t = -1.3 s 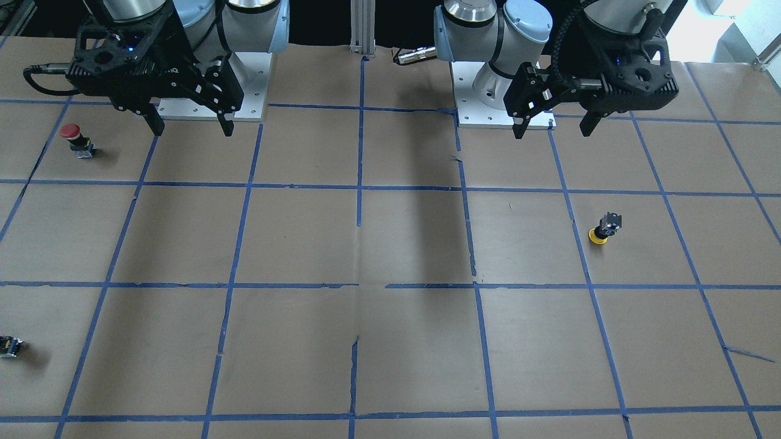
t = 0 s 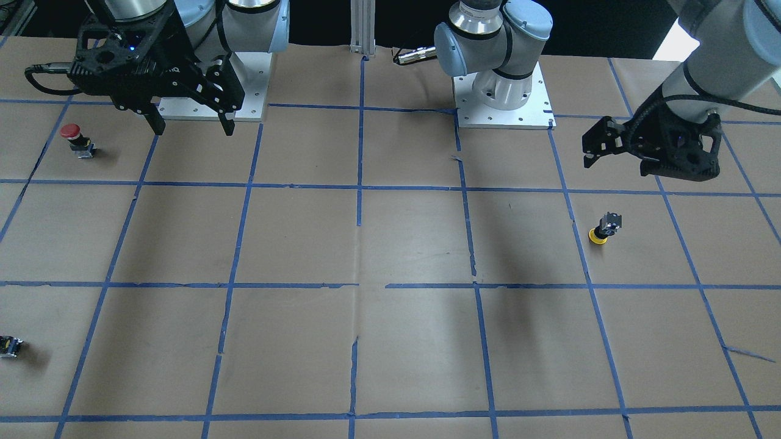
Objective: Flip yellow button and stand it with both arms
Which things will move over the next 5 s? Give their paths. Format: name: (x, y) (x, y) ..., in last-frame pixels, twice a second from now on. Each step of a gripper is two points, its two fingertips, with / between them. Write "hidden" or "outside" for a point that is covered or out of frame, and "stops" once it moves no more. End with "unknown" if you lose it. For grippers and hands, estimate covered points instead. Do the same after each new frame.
yellow push button: (605, 228) (605, 228) (605, 228) (605, 228) (604, 228) (581, 220) (542, 207) (503, 193) (441, 157) (378, 121) (332, 93)
robot's left gripper: (636, 169)/(584, 162) (647, 200)/(601, 187) (639, 220)/(597, 203) (636, 233)/(597, 215) (628, 232)/(597, 219) (616, 225)/(602, 219) (589, 219)/(575, 213) (521, 194)/(511, 185) (447, 154)/(444, 142) (376, 121)/(375, 106) (342, 97)/(344, 79)
robot's right gripper: (228, 132)/(165, 132) (228, 132)/(165, 132) (228, 132)/(165, 132) (227, 132)/(164, 132) (224, 137)/(161, 137) (228, 136)/(166, 137) (230, 134)/(169, 135) (203, 124)/(158, 125) (187, 94)/(166, 97) (211, 34)/(207, 41) (260, 17)/(257, 34)

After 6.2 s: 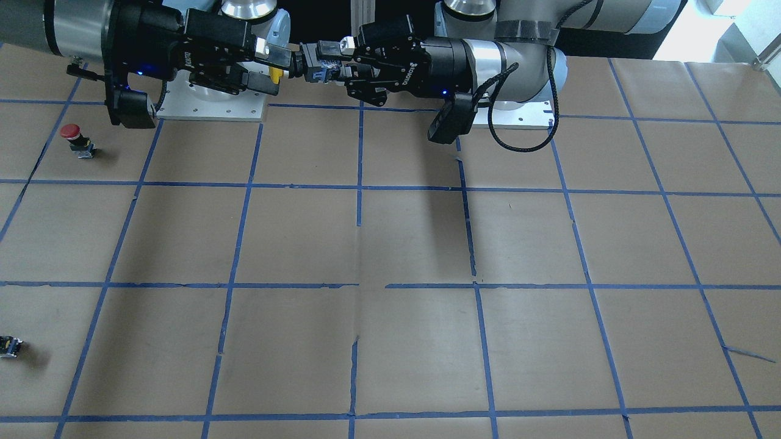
yellow push button: (304, 67) (303, 66) (303, 65) (302, 64) (302, 64) (284, 70) (234, 95) (158, 138) (103, 172) (59, 202) (15, 231)
robot's left gripper: (313, 72)/(316, 54) (312, 70)/(315, 52) (311, 69)/(315, 50) (311, 69)/(314, 51) (310, 66)/(314, 45) (327, 77)/(335, 25) (391, 116)/(391, 74) (443, 156)/(433, 124) (486, 196)/(462, 173) (515, 202)/(476, 187) (544, 186)/(491, 177)
robot's right gripper: (290, 61)/(279, 85) (292, 52)/(280, 77) (290, 53)/(279, 81) (295, 63)/(289, 77) (294, 61)/(288, 75) (286, 65)/(280, 78) (214, 102)/(205, 110) (143, 151)/(124, 150) (77, 188)/(58, 182) (14, 225)/outside outside

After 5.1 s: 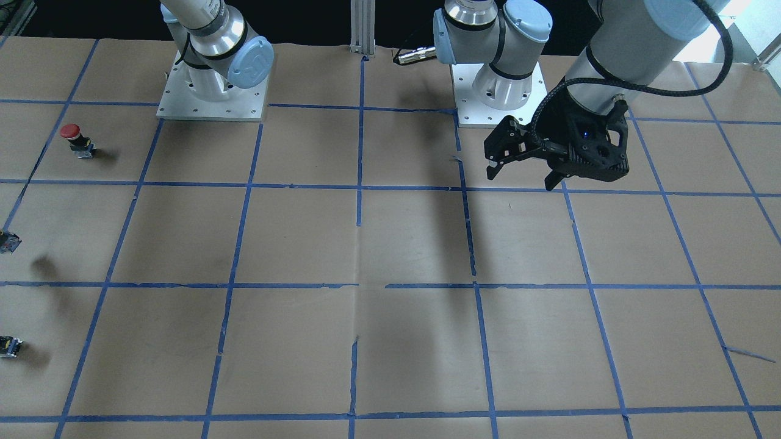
yellow push button: (4, 239) (18, 232) (32, 226) (45, 219) stops
robot's left gripper: (550, 183)/(496, 174) (566, 169)/(507, 163) (579, 159)/(518, 155) (579, 158)/(518, 154) (581, 160)/(520, 157) (580, 158)/(519, 155) (585, 157)/(524, 156) stops
robot's right gripper: outside (9, 229)/(11, 211) (28, 220)/(31, 203) (33, 225)/(36, 208) (18, 221)/(22, 200) outside/(6, 186) outside (29, 186)/(2, 149) (153, 160)/(96, 152) (257, 140)/(196, 145) (260, 155)/(199, 160)

